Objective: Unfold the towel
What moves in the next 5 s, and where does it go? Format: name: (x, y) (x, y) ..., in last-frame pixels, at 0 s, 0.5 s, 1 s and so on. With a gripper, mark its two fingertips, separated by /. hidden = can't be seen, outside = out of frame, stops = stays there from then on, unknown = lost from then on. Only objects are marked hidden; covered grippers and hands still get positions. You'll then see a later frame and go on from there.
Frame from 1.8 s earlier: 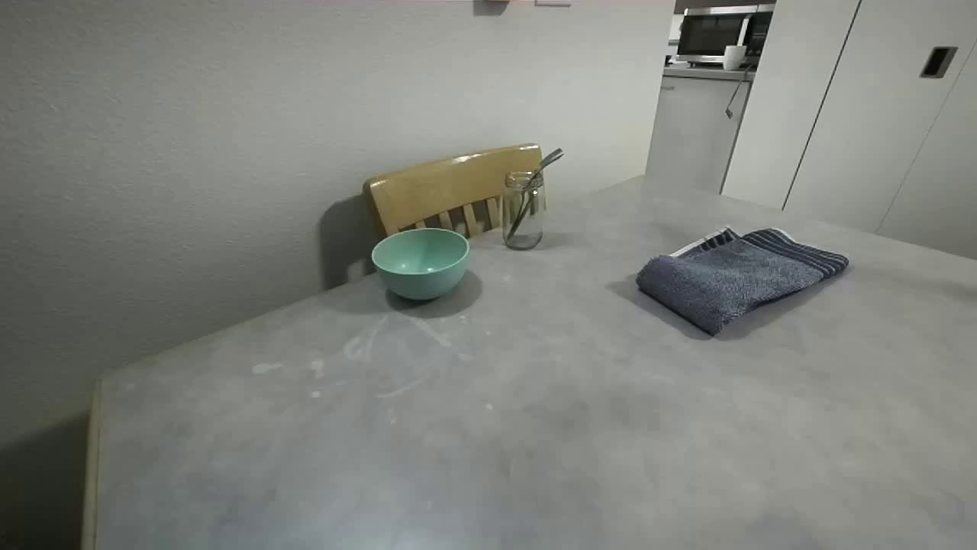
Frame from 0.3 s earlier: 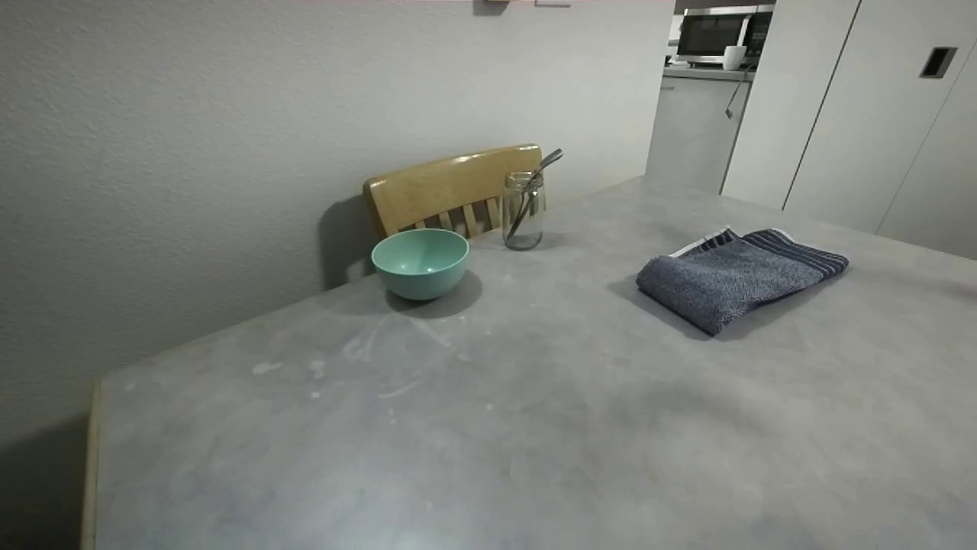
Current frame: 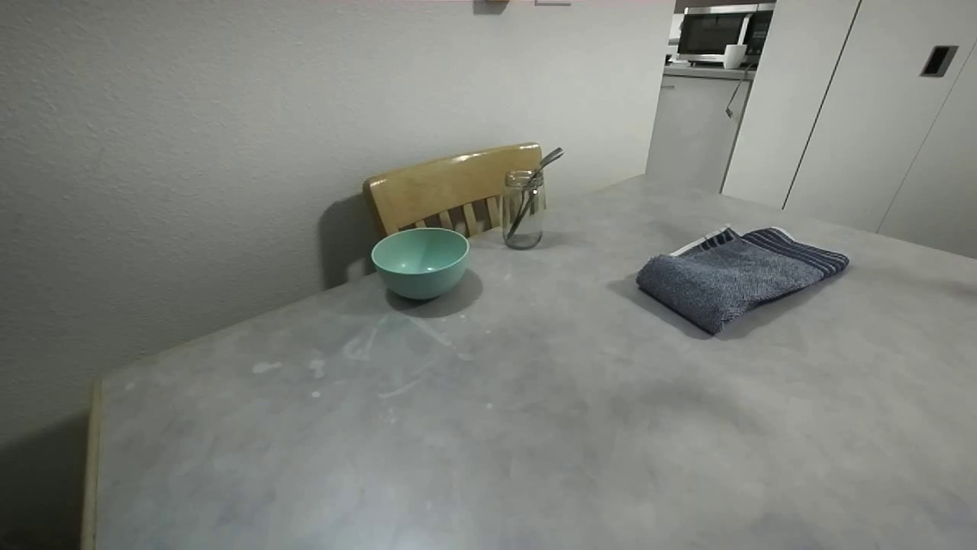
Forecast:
gripper: outside outside outside outside outside outside outside (970, 140)/(975, 156) (941, 153)/(939, 165) (914, 186)/(907, 198) (882, 198)/(888, 209)

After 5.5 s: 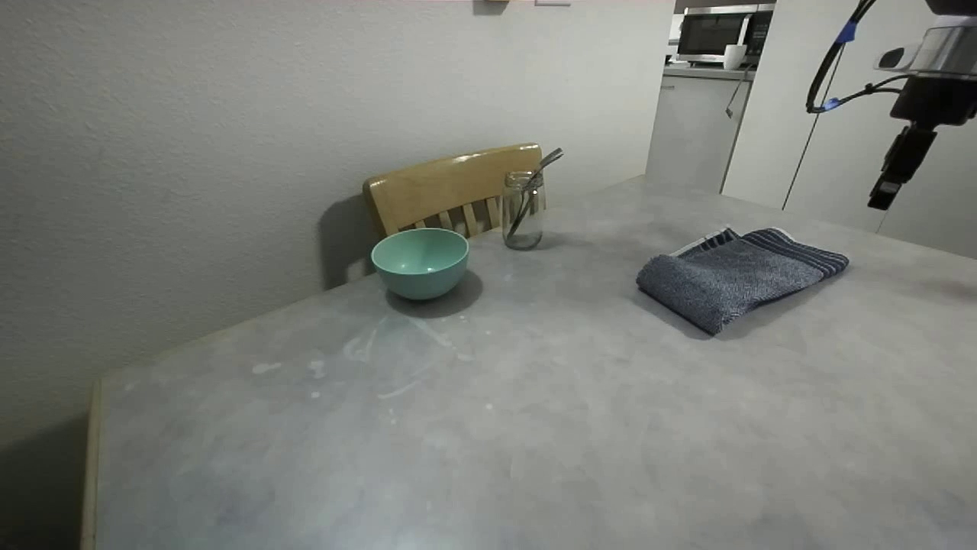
gripper: (878, 198)/(879, 208) (857, 214)/(844, 223) (828, 234)/(815, 242) (810, 239)/(796, 244) (813, 246)/(798, 244) (815, 250)/(804, 235) (811, 250)/(801, 233) (801, 248)/(793, 234) (797, 248)/(790, 237) (808, 241)/(796, 228) (805, 244)/(793, 231)

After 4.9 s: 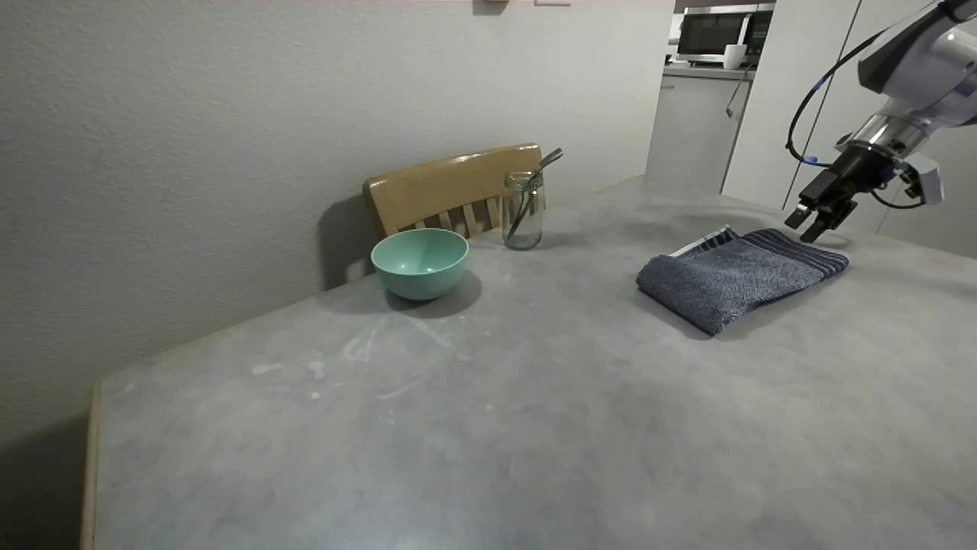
blue striped towel: (739, 278) (739, 278) (739, 278) (739, 276) (742, 268) (741, 260) (736, 253) (731, 246) (718, 257) (705, 270) (693, 280)
gripper: (805, 243)/(793, 231) (805, 245)/(792, 231) (796, 251)/(784, 237) (792, 254)/(785, 247) (786, 241)/(784, 240) (785, 194)/(783, 193) (765, 181)/(764, 180) (731, 191)/(730, 191) (685, 209)/(685, 210) (649, 246)/(649, 248) (621, 270)/(621, 272)

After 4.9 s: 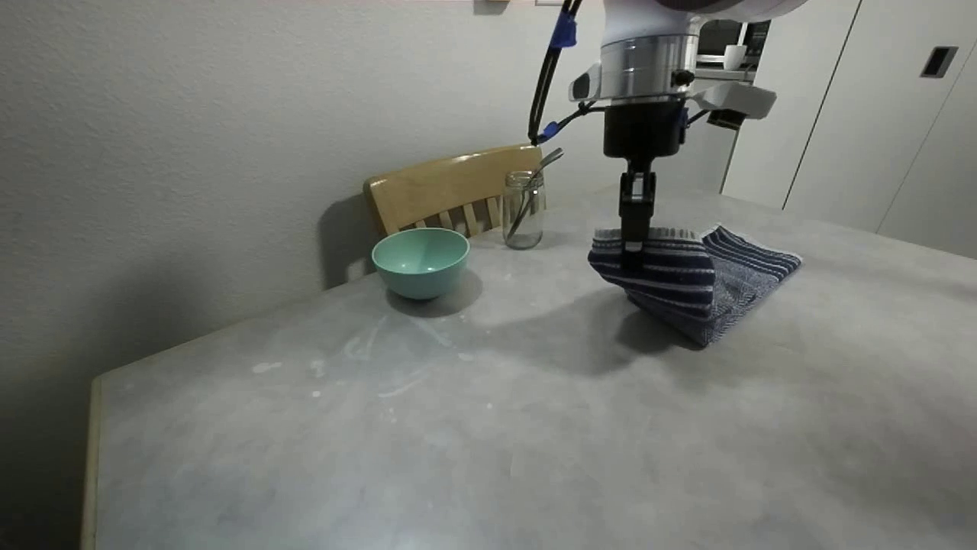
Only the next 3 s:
blue striped towel: (698, 278) (679, 288) (655, 315) (647, 325) (636, 341) (624, 356) (617, 365)
gripper: (630, 265)/(630, 267) (596, 281)/(596, 283) (578, 301)/(578, 304) (575, 303)/(575, 310) (566, 310)/(576, 340) (599, 240)/(610, 267) (682, 158)/(703, 177)

